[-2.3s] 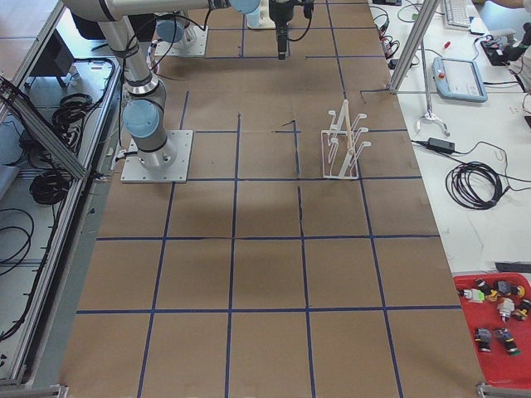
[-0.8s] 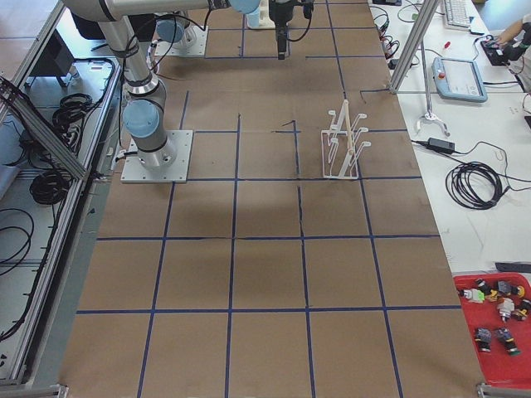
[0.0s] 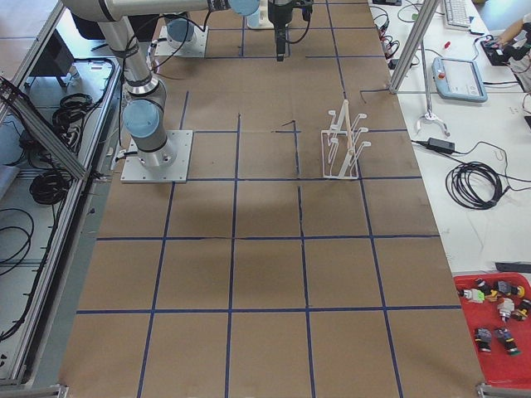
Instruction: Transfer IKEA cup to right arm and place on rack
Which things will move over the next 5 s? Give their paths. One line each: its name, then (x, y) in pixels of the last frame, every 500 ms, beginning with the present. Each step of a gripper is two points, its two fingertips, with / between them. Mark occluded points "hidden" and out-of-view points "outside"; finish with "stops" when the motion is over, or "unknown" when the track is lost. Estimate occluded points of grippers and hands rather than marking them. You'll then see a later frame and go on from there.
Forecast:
robot's left gripper: outside outside outside outside/(285, 4) (279, 10)/(280, 19) (279, 13)/(280, 22) (280, 16)/(281, 20) (282, 11)/(282, 11) outside outside outside
robot's right gripper: (279, 44)/(280, 61) (281, 45)/(282, 61) (291, 44)/(293, 62) (300, 36)/(298, 57) (300, 36)/(293, 59) (297, 24)/(289, 48) (291, 19)/(282, 43) (289, 19)/(282, 44) (288, 19)/(282, 44) stops

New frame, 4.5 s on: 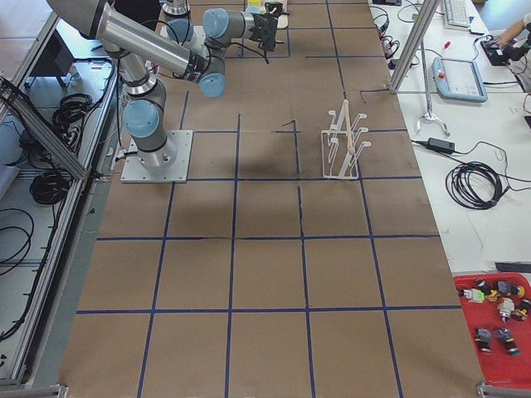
white cup: hidden hidden (313, 2) (308, 10) (303, 18) (295, 23) stops
robot's left gripper: outside outside outside (311, 6)/(310, 6) (296, 18)/(295, 18) (287, 22)/(286, 22) stops
robot's right gripper: (289, 16)/(283, 41) (290, 15)/(285, 41) (291, 19)/(285, 44) (292, 19)/(281, 40) (292, 22)/(280, 41) (293, 27)/(280, 45) (290, 25)/(278, 44) (295, 22)/(282, 41) (300, 21)/(287, 40) stops

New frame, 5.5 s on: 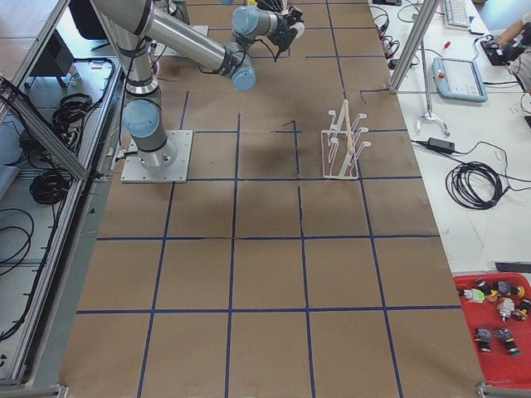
white cup: (293, 26) (293, 26) (306, 30) (326, 37) (351, 53) (371, 72) (380, 87) (374, 97) (368, 107) (364, 115) (362, 122)
robot's left gripper: (285, 22)/(284, 22) (288, 21)/(281, 21) (292, 14)/(281, 14) (301, 5)/(294, 6) (308, 0)/(308, 4) outside/(294, 0) outside outside outside outside outside/(253, 1)
robot's right gripper: (303, 22)/(293, 36) (303, 22)/(294, 36) (310, 19)/(300, 34) (334, 28)/(326, 45) (357, 46)/(352, 65) (380, 64)/(378, 82) (390, 83)/(391, 98) (383, 98)/(384, 112) (376, 103)/(376, 117) (373, 101)/(374, 116) (372, 97)/(373, 116)

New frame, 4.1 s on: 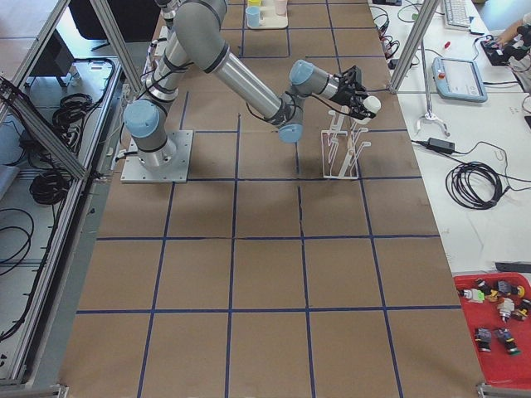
white cup: (367, 109) (364, 116) (361, 123) stops
robot's left gripper: outside outside outside/(255, 4) (256, 8)/(257, 18) (253, 15)/(254, 24) (252, 15)/(252, 23) (253, 18)/(253, 18) (264, 2)/(264, 2) outside outside outside
robot's right gripper: (375, 103)/(375, 117) (373, 100)/(374, 116) (373, 95)/(374, 114) (376, 70)/(377, 90) (361, 34)/(362, 58) (341, 13)/(340, 40) (329, 6)/(324, 34) (323, 7)/(316, 32) (319, 9)/(312, 33) stops

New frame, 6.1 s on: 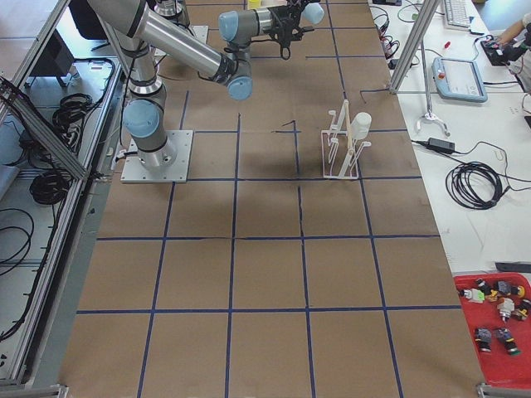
light blue cup: (312, 12) (309, 19) (308, 22) stops
robot's left gripper: (305, 12)/(304, 12) (300, 19)/(299, 19) (299, 20)/(298, 20) (298, 20)/(298, 20) (298, 20)/(298, 20) (298, 20)/(298, 20) (298, 20)/(298, 20) (298, 20)/(298, 20) (298, 20)/(298, 20) (299, 20)/(298, 20) (302, 17)/(294, 18)
robot's right gripper: (320, 3)/(314, 28) (321, 14)/(311, 37) (317, 17)/(306, 39) (312, 20)/(299, 40) (315, 15)/(302, 36) (315, 15)/(302, 35) (315, 11)/(302, 31) stops

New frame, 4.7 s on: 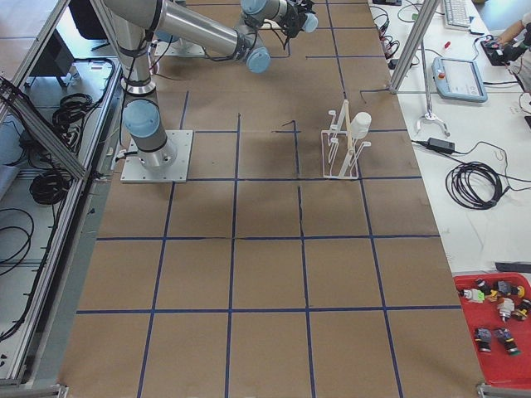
light blue cup: (308, 22) (312, 24) (317, 26) (332, 42) (352, 63) (368, 86) (377, 110) (380, 126) (378, 133) (373, 141) (366, 150)
robot's left gripper: (300, 19)/(297, 20) (303, 13)/(291, 14) outside outside outside/(299, 6) outside outside stops
robot's right gripper: (314, 15)/(304, 29) (314, 14)/(304, 29) (320, 17)/(310, 32) (338, 30)/(329, 47) (358, 55)/(353, 74) (374, 78)/(372, 97) (384, 109)/(385, 125) (386, 123)/(387, 138) (382, 131)/(383, 146) (379, 129)/(380, 149) (381, 123)/(382, 143)

